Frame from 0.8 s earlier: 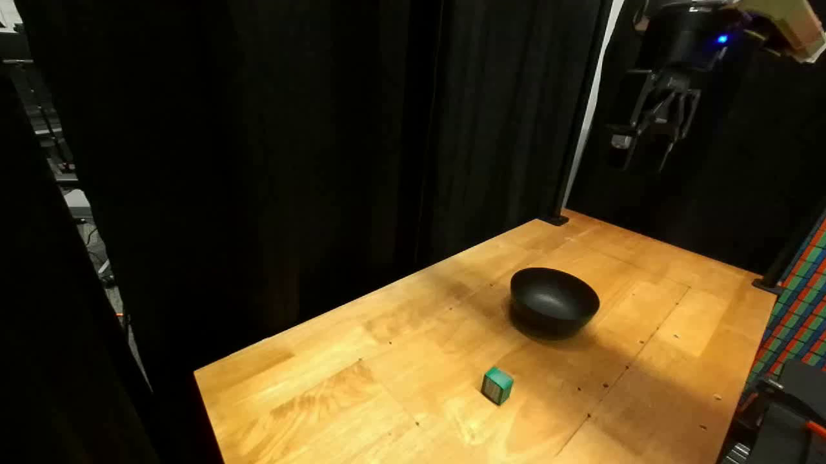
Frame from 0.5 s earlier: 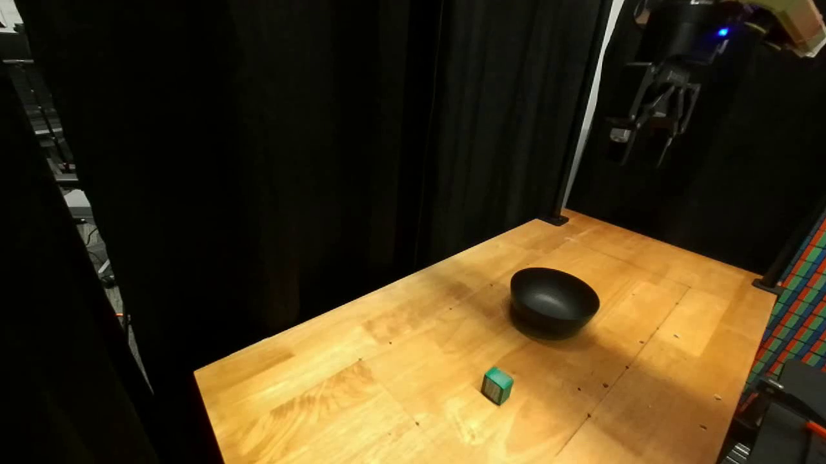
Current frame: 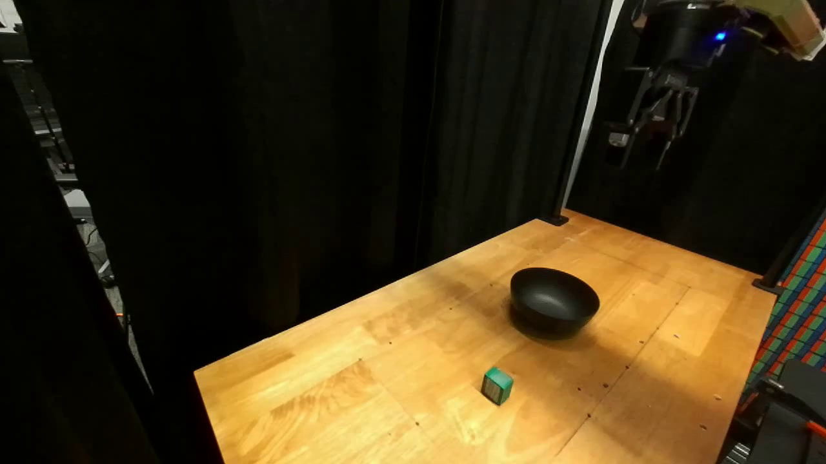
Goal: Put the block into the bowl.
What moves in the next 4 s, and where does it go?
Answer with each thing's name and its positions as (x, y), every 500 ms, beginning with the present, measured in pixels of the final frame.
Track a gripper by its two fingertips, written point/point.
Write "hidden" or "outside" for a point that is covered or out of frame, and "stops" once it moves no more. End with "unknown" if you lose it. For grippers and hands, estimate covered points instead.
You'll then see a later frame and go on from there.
green block: (497, 385) (497, 385) (497, 385) (497, 385) (494, 386) (490, 368) (497, 304) (511, 259) (536, 271)
gripper: (647, 169)/(615, 169) (578, 246)/(546, 261) (524, 333)/(491, 358) (509, 368)/(472, 390) (500, 378)/(476, 393) (492, 370)/(478, 377) (497, 299)/(484, 306) (513, 252)/(500, 258) (543, 264)/(530, 270)

